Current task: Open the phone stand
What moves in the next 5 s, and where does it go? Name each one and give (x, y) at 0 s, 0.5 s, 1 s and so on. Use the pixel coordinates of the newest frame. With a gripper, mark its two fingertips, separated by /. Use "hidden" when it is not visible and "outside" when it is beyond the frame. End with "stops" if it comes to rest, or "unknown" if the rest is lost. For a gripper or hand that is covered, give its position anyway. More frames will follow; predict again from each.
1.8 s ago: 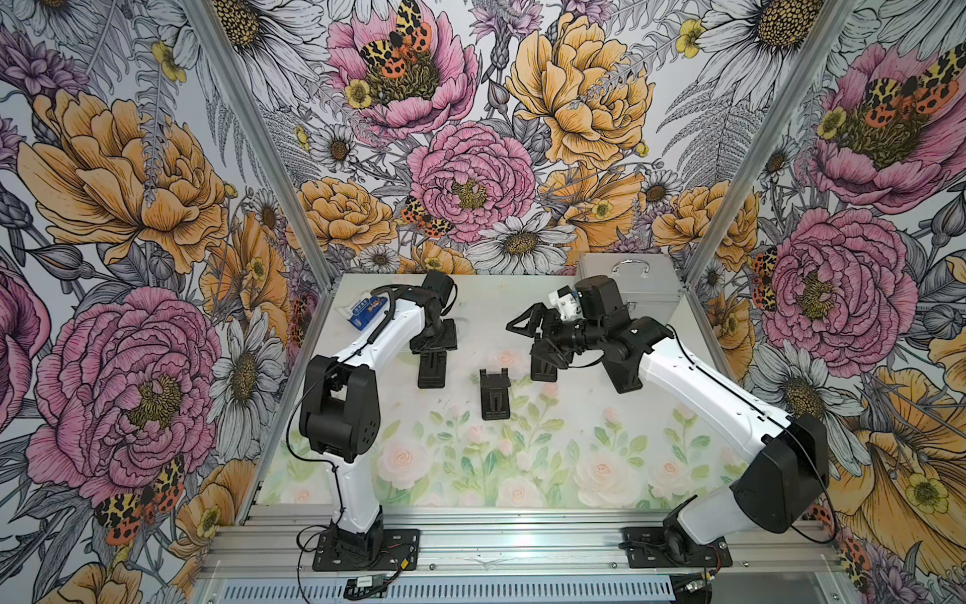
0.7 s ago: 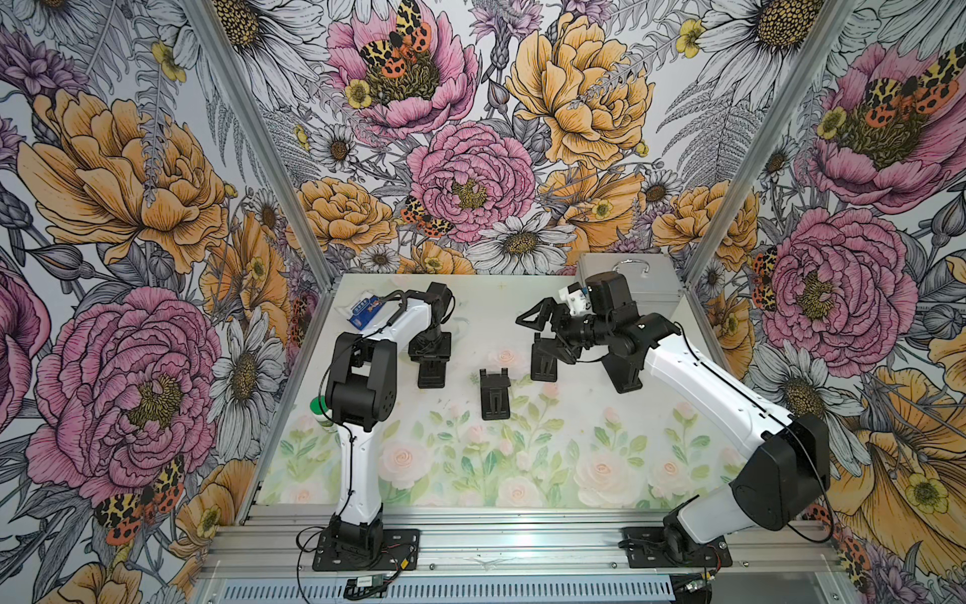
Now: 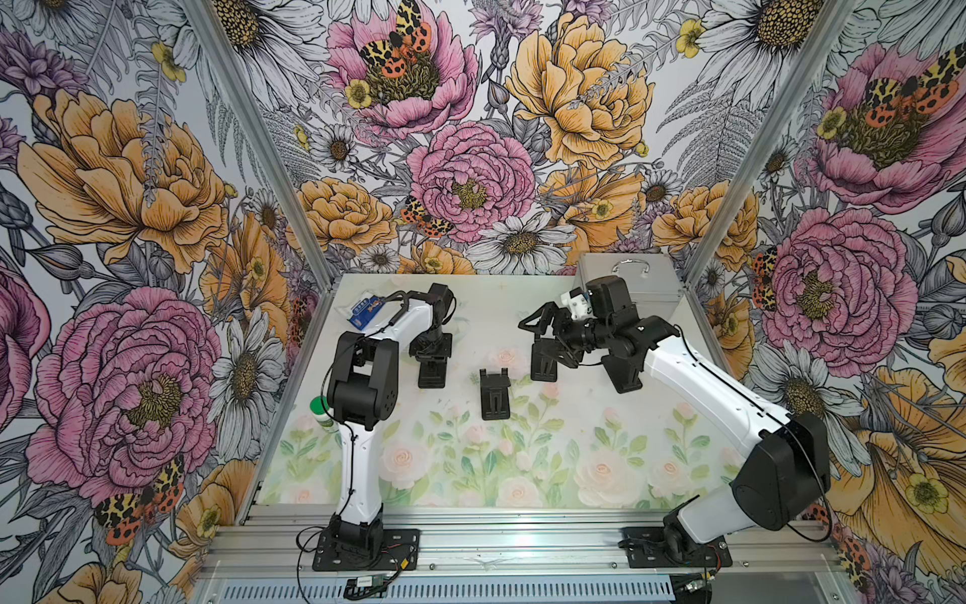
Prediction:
black folding phone stand: (433, 365) (436, 365) (456, 346) (477, 321) (501, 316) (523, 315) stops
robot's left gripper: (430, 363)/(439, 363) (433, 362)/(442, 363) (452, 344)/(462, 344) (470, 318)/(480, 316) (494, 312)/(502, 308) (516, 315)/(521, 309) (522, 307)/(525, 299) stops
robot's right gripper: (520, 325)/(542, 351) (521, 325)/(544, 349) (518, 316)/(543, 336) (528, 314)/(553, 334) (528, 324)/(548, 345) (544, 318)/(552, 342) (547, 316)/(552, 341) (544, 310)/(547, 336) (539, 304)/(540, 329) (534, 302)/(535, 325) (529, 304)/(530, 326)

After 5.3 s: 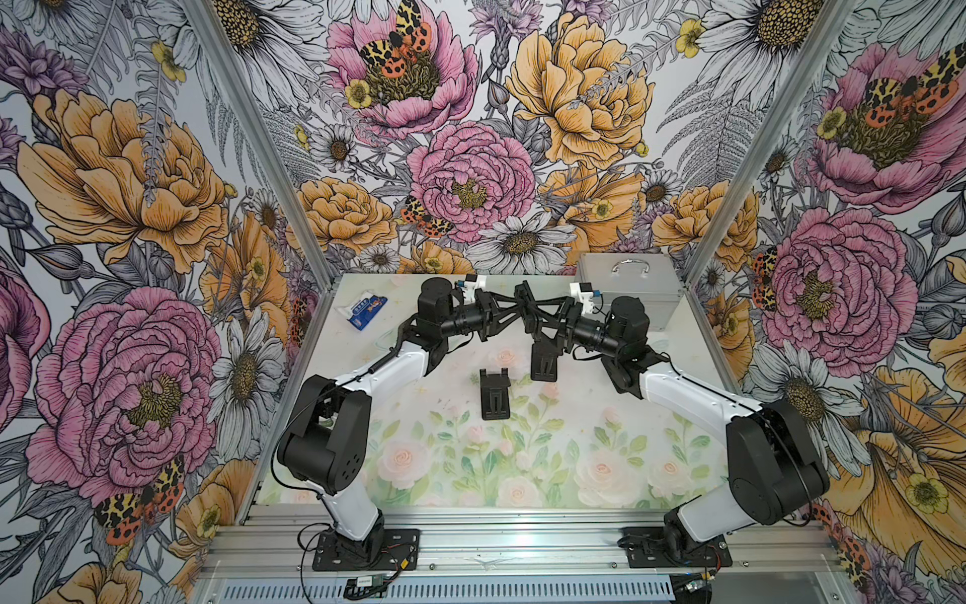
black folding phone stand: (527, 310) (524, 312) (521, 314) (518, 316) (518, 316) (518, 316) (515, 308) (517, 307) (527, 316) (530, 332) (525, 342)
robot's left gripper: (524, 311)/(526, 303) (519, 313)/(520, 305) (514, 317)/(515, 310) (511, 321)/(512, 313) (509, 323)/(510, 315) (509, 323)/(510, 315) (500, 324)/(502, 303) (491, 320)/(499, 293) (488, 336)/(509, 316) (498, 339)/(518, 330) (507, 344)/(524, 337)
robot's right gripper: (529, 305)/(530, 324) (528, 306)/(529, 325) (530, 308)/(530, 327) (535, 303)/(535, 322) (535, 302)/(536, 321) (535, 302)/(536, 321) (531, 298)/(534, 316) (529, 289)/(538, 306) (534, 297)/(553, 310) (532, 318)/(556, 326) (524, 325)/(547, 331)

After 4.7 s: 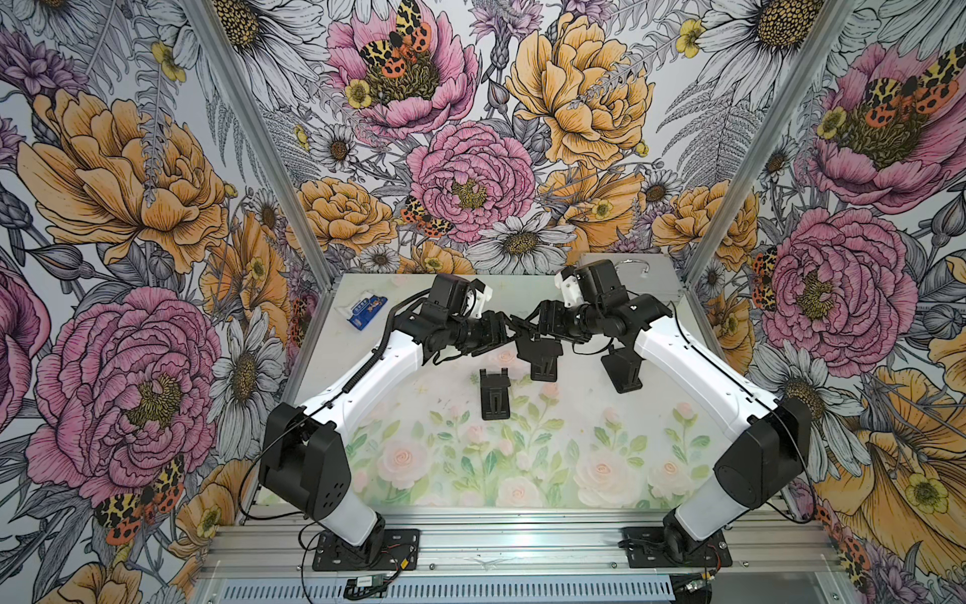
black folding phone stand: (527, 340) (524, 344) (522, 347) (521, 348) (526, 349) (534, 351) (538, 350) (540, 346) (535, 343) (530, 341) (469, 323)
robot's left gripper: (503, 342)/(523, 334) (509, 343)/(523, 338) (515, 343)/(516, 342) (515, 342)/(517, 341) (520, 342)/(522, 342) (531, 349)/(533, 349) (539, 352)/(541, 352) (542, 348)/(544, 348) (537, 341)/(539, 341) (528, 342)/(529, 342) (474, 320)/(475, 319)
robot's right gripper: (526, 323)/(549, 330) (522, 326)/(546, 332) (519, 329)/(543, 334) (519, 327)/(543, 333) (523, 323)/(547, 329) (531, 311)/(553, 319) (526, 309)/(548, 318) (524, 306)/(545, 316) (523, 299)/(545, 309) (525, 282)/(553, 298) (528, 286)/(556, 301)

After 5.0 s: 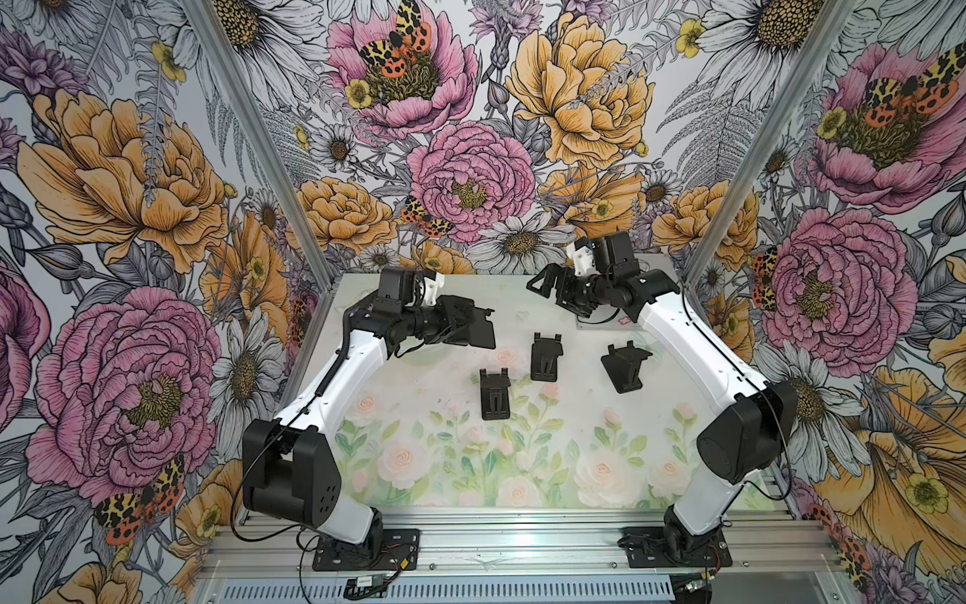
black folding phone stand: (469, 323) (460, 334) (463, 340) (462, 343) (460, 342) (456, 344) stops
robot's left gripper: (474, 320)/(475, 319) (459, 327)/(460, 325) (463, 332)/(464, 331) (458, 339)/(457, 337) (455, 336)/(454, 332) (452, 335)/(450, 332) (448, 348)/(442, 333) (441, 352)/(436, 329) (411, 355)/(437, 339) (361, 385)/(402, 369) (334, 378)/(373, 359)
robot's right gripper: (528, 286)/(556, 301) (527, 294)/(556, 309) (528, 299)/(556, 314) (530, 303)/(559, 317) (530, 303)/(559, 318) (530, 305)/(559, 320) (531, 307)/(560, 321) (532, 306)/(561, 320) (565, 310)/(602, 318) (618, 358)/(660, 358) (636, 360)/(677, 366)

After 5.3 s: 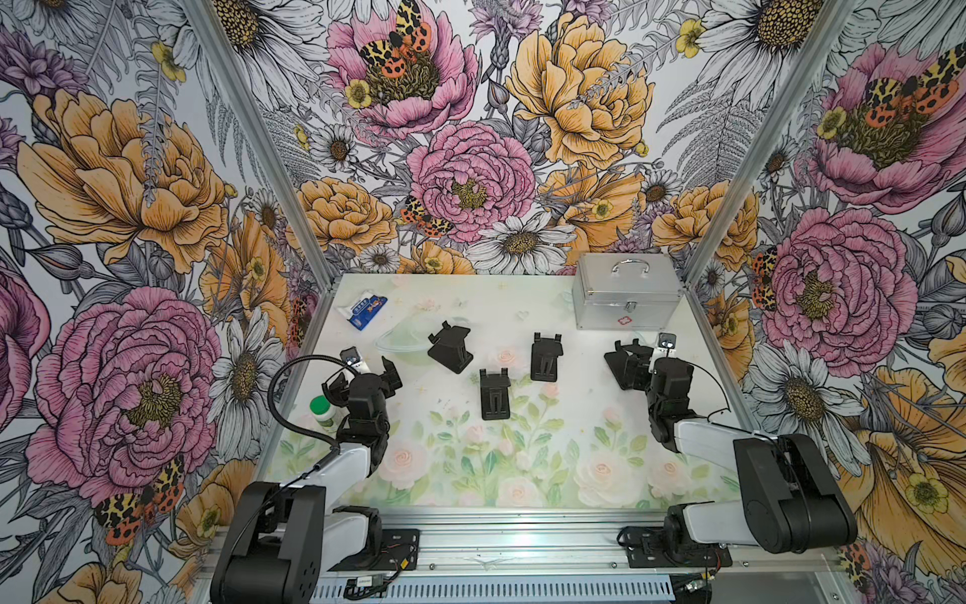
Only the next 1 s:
robot's left gripper: (344, 373)/(383, 359) (354, 361)/(392, 352) (357, 358)/(395, 351)

